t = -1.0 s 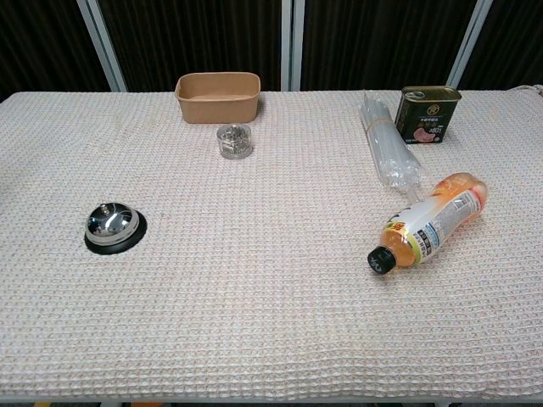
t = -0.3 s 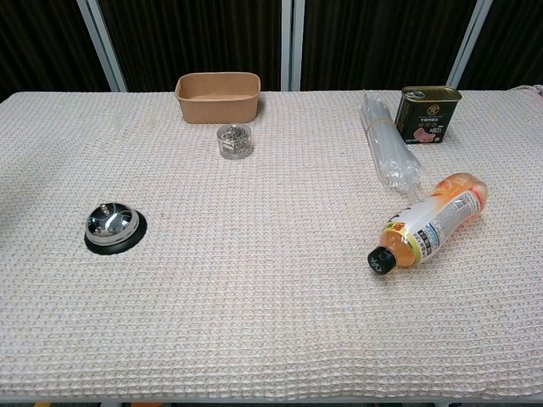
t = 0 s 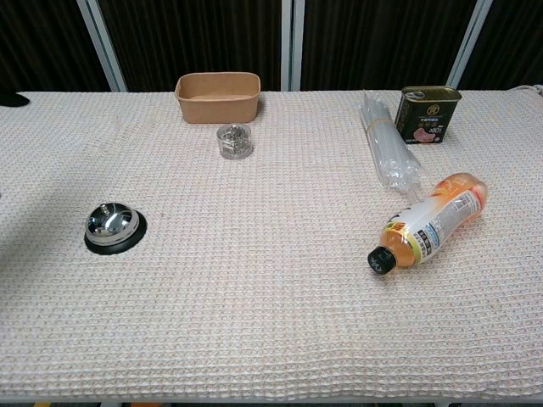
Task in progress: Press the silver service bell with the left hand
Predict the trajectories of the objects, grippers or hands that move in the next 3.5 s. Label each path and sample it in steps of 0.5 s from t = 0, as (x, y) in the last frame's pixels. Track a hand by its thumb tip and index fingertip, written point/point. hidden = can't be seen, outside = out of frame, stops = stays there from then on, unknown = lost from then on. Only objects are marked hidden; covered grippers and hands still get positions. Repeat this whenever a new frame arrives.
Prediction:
left robot hand: (1, 195)/(30, 102) (92, 258)/(125, 167) (114, 289)/(143, 204) (117, 278)/(142, 195) (120, 275)/(143, 192) (122, 281)/(145, 198) (121, 293)/(145, 210) (91, 217)/(104, 130)

